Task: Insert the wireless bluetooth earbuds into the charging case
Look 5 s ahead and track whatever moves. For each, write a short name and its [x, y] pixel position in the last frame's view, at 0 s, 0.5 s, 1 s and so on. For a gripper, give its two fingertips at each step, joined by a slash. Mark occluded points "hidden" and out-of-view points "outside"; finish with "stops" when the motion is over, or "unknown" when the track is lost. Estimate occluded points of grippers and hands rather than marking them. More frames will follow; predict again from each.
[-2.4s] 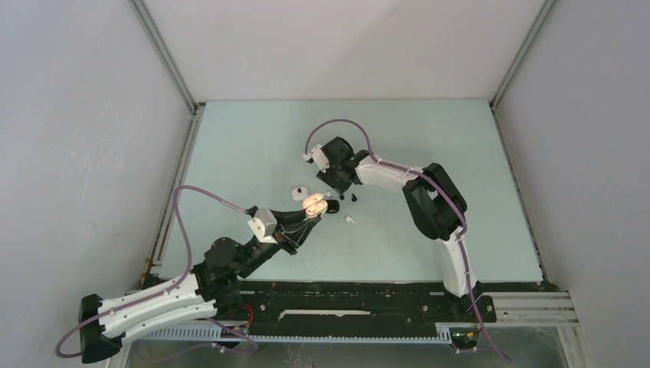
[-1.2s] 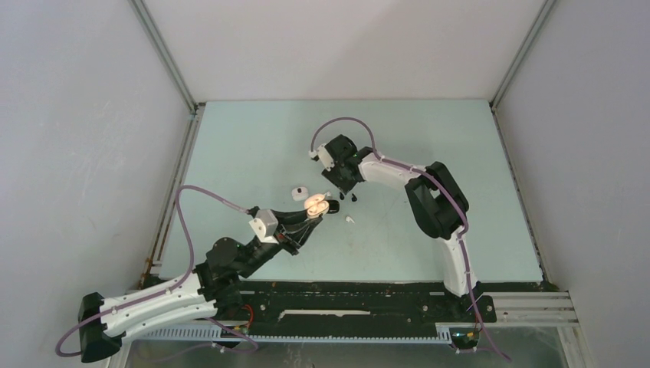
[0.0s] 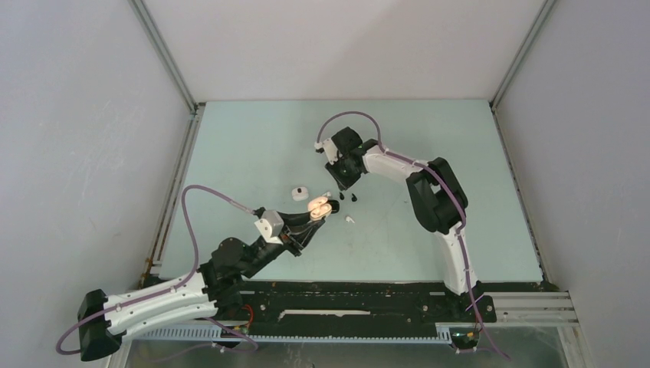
beige charging case: [320, 207] [319, 211] [319, 214] [329, 222] [334, 231] [335, 234] stops
robot's left gripper: [321, 214]/[324, 219] [314, 214]/[317, 217] [317, 220]/[321, 223] [327, 226]/[329, 230] [333, 232]/[336, 237] [337, 235]/[339, 240] stops
robot's right gripper: [342, 189]/[345, 186] [361, 199]/[363, 197] [358, 225]/[359, 225] [347, 242]/[349, 241] [339, 242]/[340, 240] stops

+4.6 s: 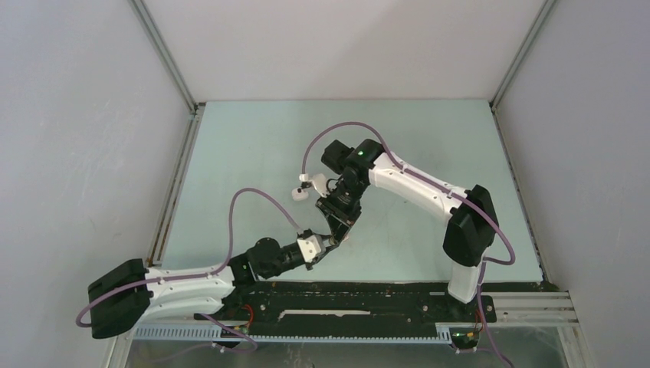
beige charging case: [338, 236] [338, 237] [335, 230] [327, 218] [313, 202] [298, 196] [291, 195] [291, 196] [293, 197] [302, 198] [326, 208]
beige earbud: hidden [343, 244] [366, 261] [375, 268] [375, 268] hidden hidden hidden hidden hidden [342, 226]
robot's left gripper: [337, 239]/[339, 244] [337, 239]/[339, 244] [336, 234]/[338, 239] [333, 226]/[336, 230] [313, 208]/[317, 211] [297, 203]/[301, 205] [293, 203]/[298, 204] [293, 203]/[298, 205] [295, 204]/[299, 206] [299, 204]/[304, 206] [328, 212]/[331, 216]
robot's right gripper: [337, 242]/[339, 240] [337, 242]/[339, 239] [335, 236]/[338, 232] [359, 226]/[360, 220] [376, 248]/[379, 238] [365, 267]/[369, 250] [367, 273]/[369, 259] [369, 273]/[371, 262] [373, 269]/[374, 261] [367, 268]/[367, 266] [346, 233]/[345, 231]

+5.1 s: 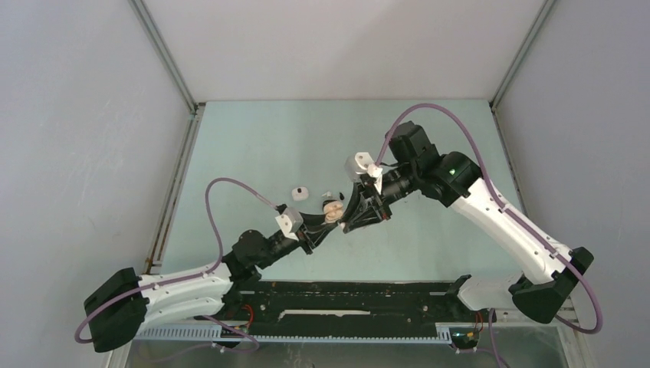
beige charging case: [333, 210] [341, 214] stops
beige earbud: [342, 226] [334, 217] [330, 211] [336, 210] [335, 211] [334, 213] [332, 214] [333, 214] [335, 214] [336, 213] hidden
robot's right gripper: [342, 227]/[340, 224] [322, 209]/[321, 206] [331, 212]/[329, 209] [335, 210]/[334, 207] [335, 213]/[334, 210] [334, 213]/[332, 210] [332, 216]/[329, 211] [334, 219]/[328, 208] [336, 217]/[326, 195] [340, 208]/[340, 181] [334, 215]/[335, 188]

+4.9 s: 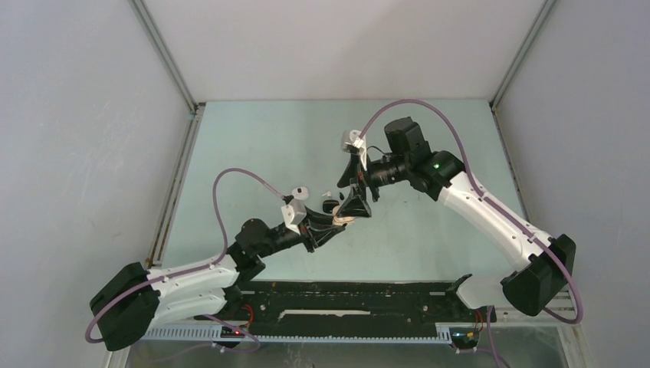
beige charging case: [343, 216] [342, 216] [338, 216] [352, 204] [365, 192] [379, 193] [391, 197] [404, 202] [414, 204] stops
robot's left gripper: [342, 221]/[344, 226] [342, 222]/[344, 227] [342, 222]/[343, 227] [341, 221]/[343, 226] [362, 199]/[364, 202] [377, 201]/[380, 203] [405, 184]/[408, 185] [404, 209]/[408, 207] [385, 215]/[395, 212] [321, 184]/[337, 184] [276, 211]/[295, 210]
robot's right gripper: [336, 214]/[337, 187] [336, 217]/[337, 191] [340, 220]/[340, 194] [356, 240]/[347, 212] [384, 177]/[397, 161] [399, 116]/[420, 89] [469, 143]/[503, 134] [440, 173]/[461, 167] [434, 183]/[456, 175] [390, 201]/[400, 186] [341, 209]/[345, 193]

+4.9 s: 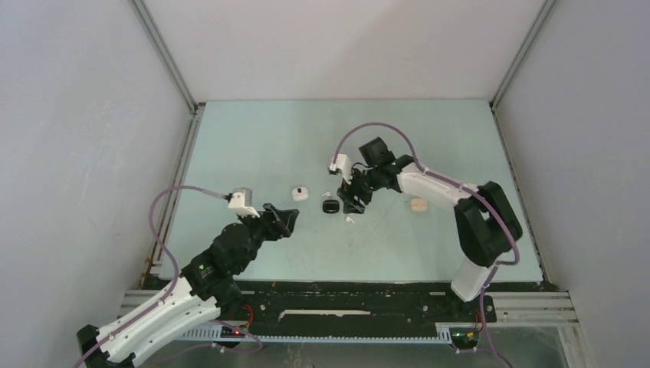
black charging case: [331, 206] [331, 206] [331, 206] [338, 204] [350, 206] [350, 204] [348, 204] [349, 211] [351, 237] stops
robot's left gripper: [278, 211]/[297, 210] [274, 214]/[291, 211] [275, 215]/[293, 212] [286, 218]/[303, 215] [323, 204]/[335, 207] [338, 204]/[347, 204] [349, 206]/[353, 206] [349, 210]/[350, 210] [346, 240]/[347, 243] [351, 241]/[351, 244] [351, 236]/[352, 244]
robot's right gripper: [345, 211]/[348, 195] [326, 203]/[329, 183] [332, 214]/[333, 198] [342, 211]/[343, 199] [353, 210]/[354, 195] [355, 210]/[356, 195] [354, 210]/[355, 195] [356, 218]/[356, 191] [368, 224]/[364, 208] [358, 242]/[355, 231] [357, 239]/[355, 234]

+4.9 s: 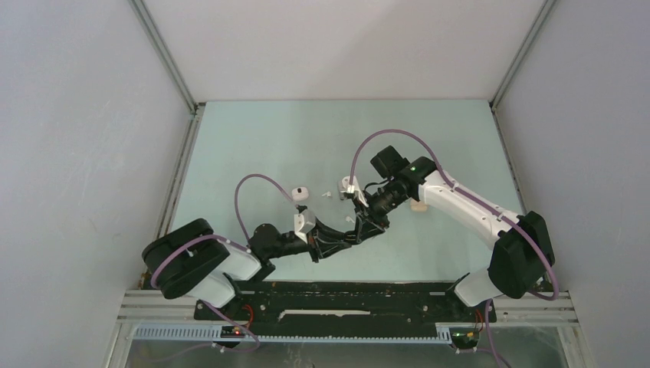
black charging case: [352, 237] [353, 237] [353, 237] [354, 237] [356, 237] [350, 230] [331, 222] [317, 221] stops
robot's left gripper: [351, 239]/[352, 243] [353, 234]/[355, 243] [355, 236]/[356, 244] [356, 239]/[357, 243] [358, 242]/[358, 247] [356, 237]/[357, 242] [333, 226]/[335, 230] [321, 227]/[323, 231] stops
robot's right gripper: [357, 239]/[355, 234] [357, 238]/[356, 233] [357, 238]/[356, 233] [358, 239]/[356, 233] [361, 231]/[360, 223] [376, 208]/[376, 199] [374, 185]/[377, 180] [347, 191]/[354, 184] [336, 194]/[345, 186] [342, 195]/[351, 187] [349, 191]/[354, 186]

